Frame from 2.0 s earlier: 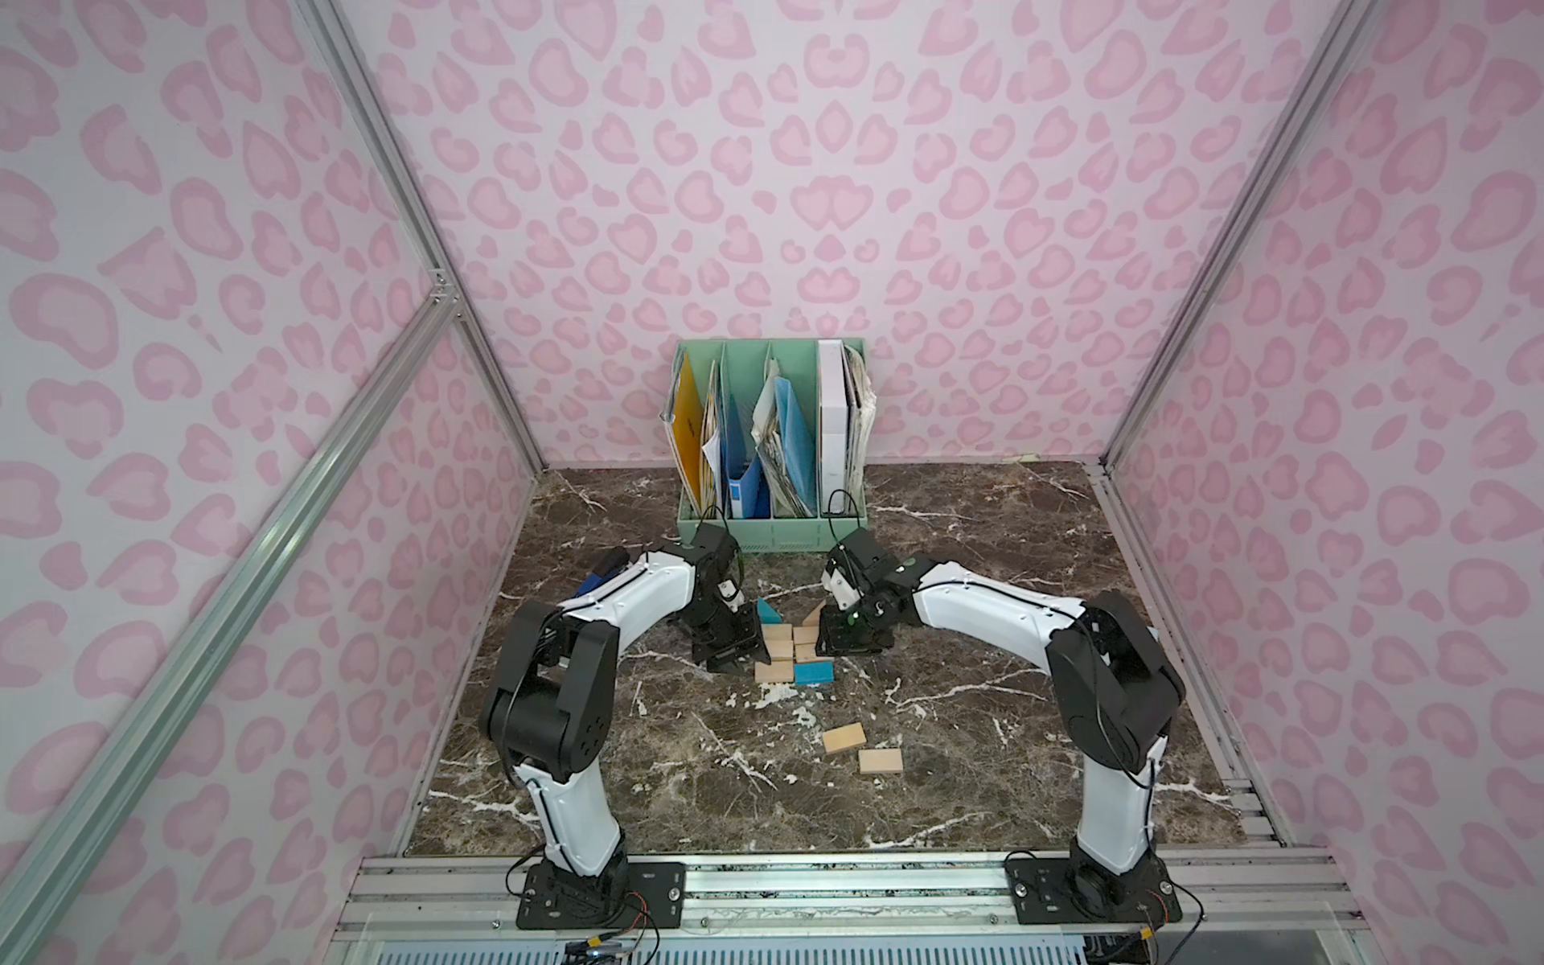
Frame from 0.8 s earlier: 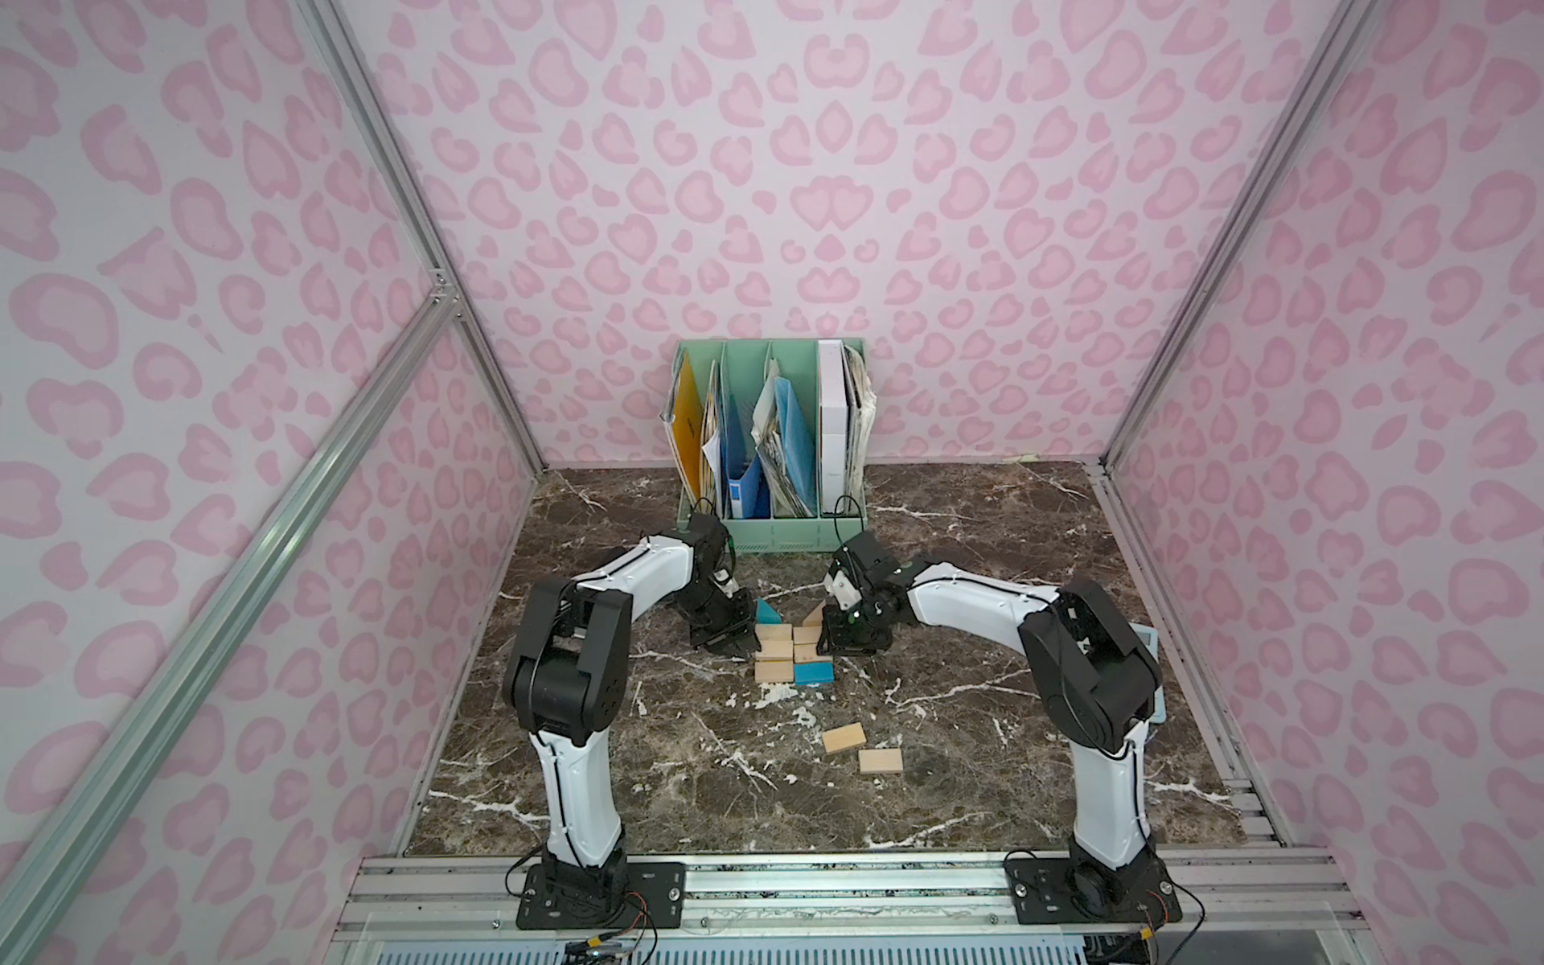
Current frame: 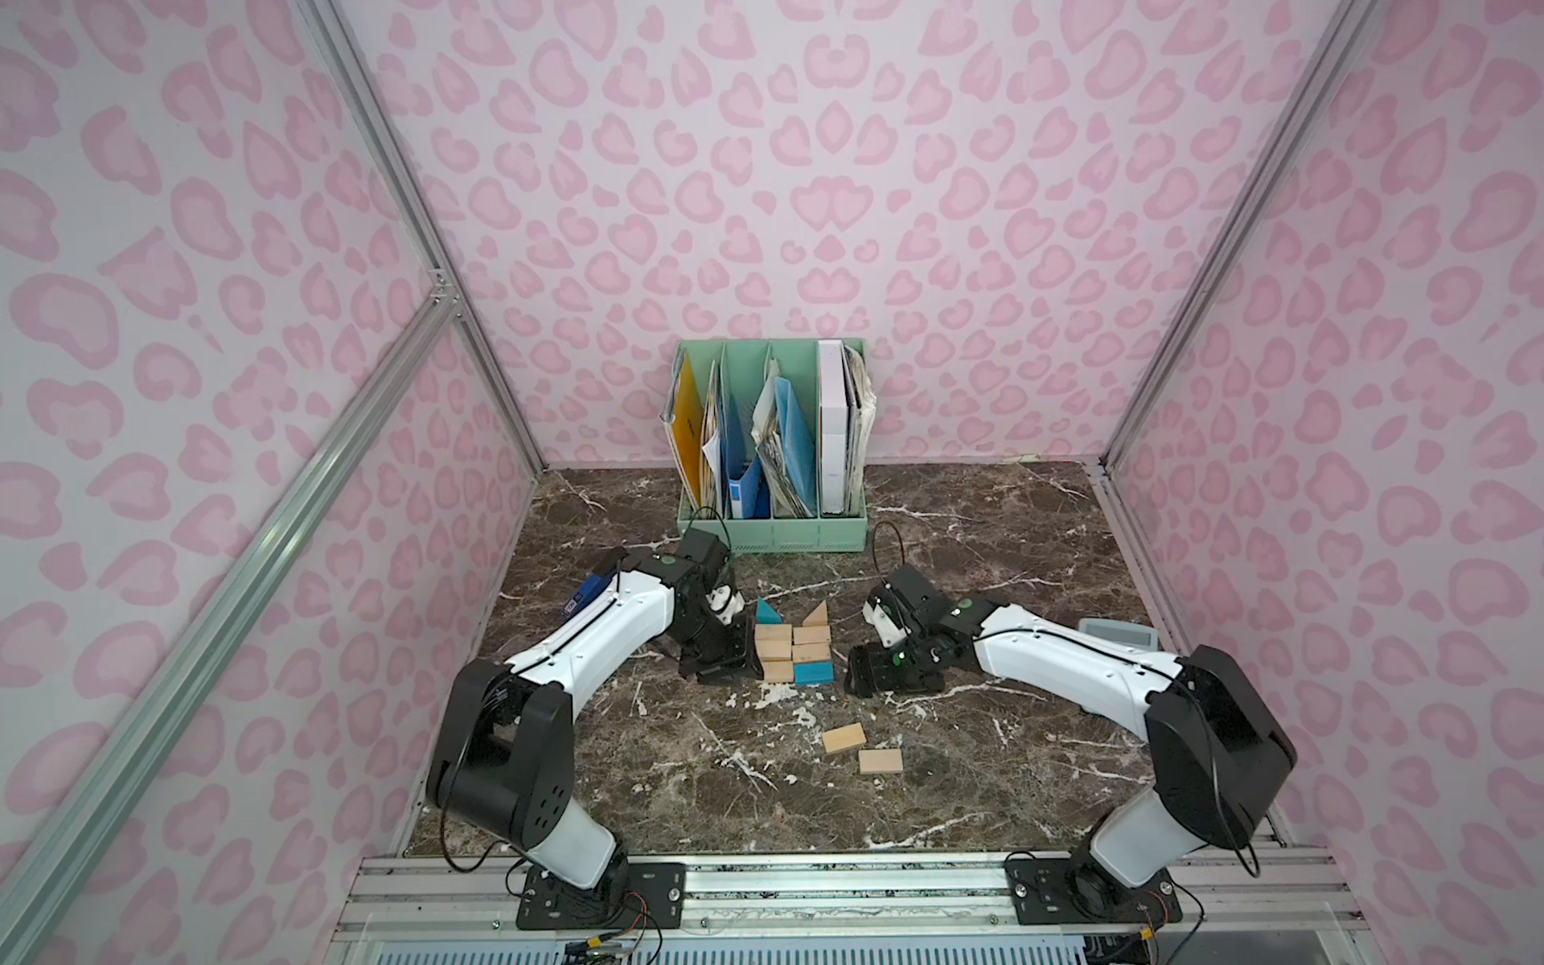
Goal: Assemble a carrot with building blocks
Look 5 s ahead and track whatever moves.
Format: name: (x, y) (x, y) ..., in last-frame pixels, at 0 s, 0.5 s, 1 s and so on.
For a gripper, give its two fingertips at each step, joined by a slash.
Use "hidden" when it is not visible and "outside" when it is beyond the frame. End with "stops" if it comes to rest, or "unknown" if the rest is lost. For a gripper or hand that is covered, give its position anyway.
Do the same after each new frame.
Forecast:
rectangular wooden block: (842, 738) (842, 738) (842, 738) (835, 733) hidden (835, 738) hidden hidden (793, 718) (787, 697) (787, 695)
rectangular wooden block: (881, 760) (881, 760) hidden hidden (864, 729) stops
left gripper: (704, 683)/(757, 675) (701, 748)/(767, 736) (687, 761)/(754, 736) (685, 758)/(750, 731) (653, 726)/(712, 695) (635, 729)/(692, 683) (637, 734)/(692, 690) (637, 735)/(693, 694) (642, 721)/(697, 684) (646, 704)/(702, 675) (644, 700)/(700, 673)
right gripper: (849, 690)/(902, 690) (867, 765)/(917, 755) (875, 771)/(919, 762) (865, 769)/(911, 756) (819, 757)/(863, 732) (808, 748)/(844, 731) (803, 746)/(839, 763) (766, 723)/(808, 704) (770, 723)/(819, 712) (762, 697)/(813, 692) (760, 695)/(811, 690)

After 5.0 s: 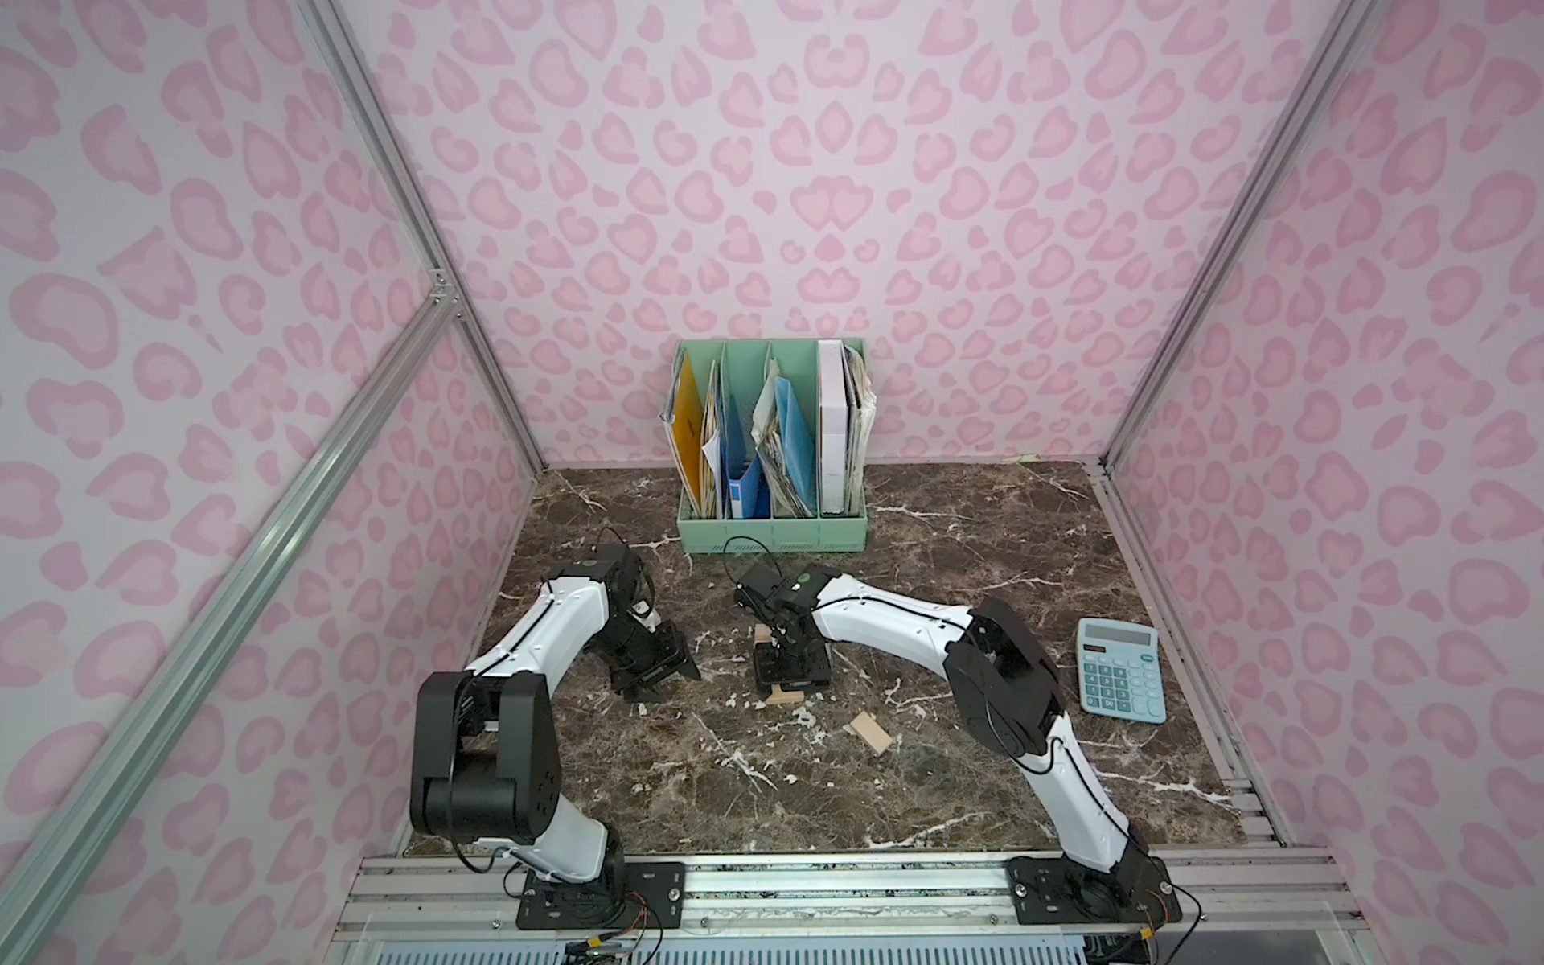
rectangular wooden block: (871, 731) (871, 731) (871, 731) (871, 731) (871, 731) (871, 731) (870, 731) (864, 732) (850, 725) (823, 718) (805, 712)
right gripper: (760, 695)/(811, 690) (762, 695)/(815, 690) (758, 697)/(824, 693) (765, 697)/(820, 694) (765, 694)/(822, 690) (763, 697)/(843, 696) (832, 739)/(910, 750) (827, 728)/(898, 743) (821, 721)/(881, 727) (792, 721)/(849, 718) (776, 716)/(829, 711)

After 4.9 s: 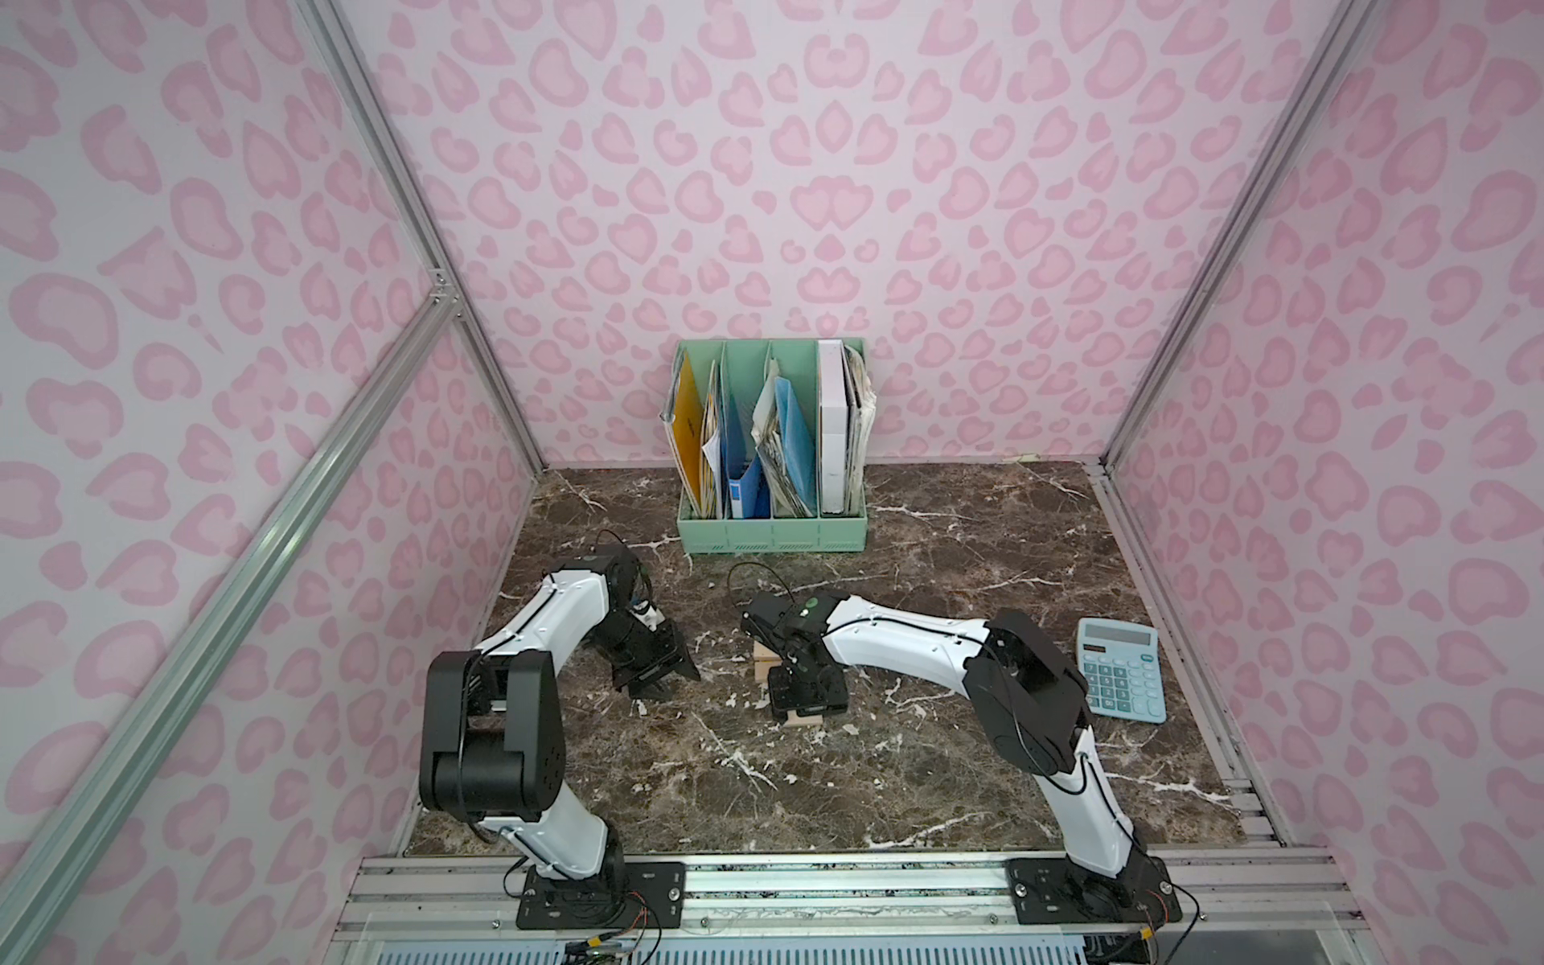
left gripper: (644, 695)/(700, 673) (642, 695)/(698, 673) (639, 695)/(695, 673) (639, 695)/(695, 673) (639, 695)/(695, 673) (639, 693)/(695, 671) (639, 692)/(695, 671) (635, 669)/(688, 642) (632, 620)/(665, 601) (630, 611)/(650, 597) (639, 625)/(659, 615)
right gripper: (777, 717)/(830, 712) (773, 712)/(826, 707) (772, 712)/(825, 707) (772, 712)/(825, 707) (772, 712)/(825, 707) (769, 710)/(822, 705) (761, 711)/(827, 704) (801, 622)/(866, 622) (948, 548)/(979, 565) (1000, 577)/(1017, 604) (1016, 606)/(1032, 632)

